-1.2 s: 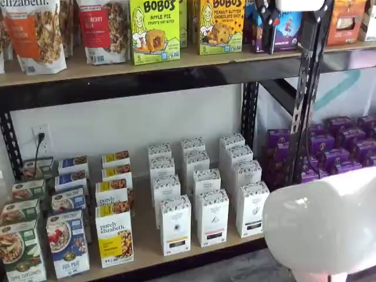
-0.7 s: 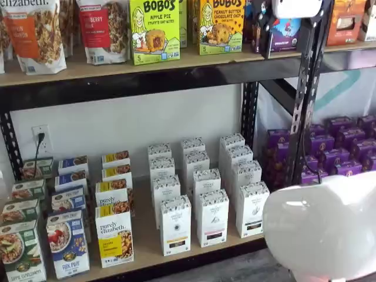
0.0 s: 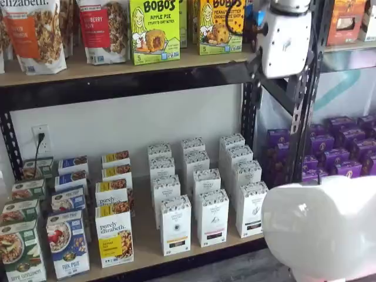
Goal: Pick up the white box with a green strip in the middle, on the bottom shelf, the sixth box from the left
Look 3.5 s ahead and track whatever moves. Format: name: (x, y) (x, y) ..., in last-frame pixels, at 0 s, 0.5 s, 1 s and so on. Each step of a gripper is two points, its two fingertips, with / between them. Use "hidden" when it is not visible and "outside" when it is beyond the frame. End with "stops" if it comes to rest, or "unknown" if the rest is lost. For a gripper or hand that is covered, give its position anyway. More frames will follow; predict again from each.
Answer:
white gripper with black fingers: (254, 110)/(293, 109) (250, 145)/(287, 142) (253, 168)/(287, 164) (250, 184)/(283, 180) (247, 201)/(279, 196) (244, 213)/(276, 207) (243, 211)/(274, 205) (241, 209)/(272, 203)

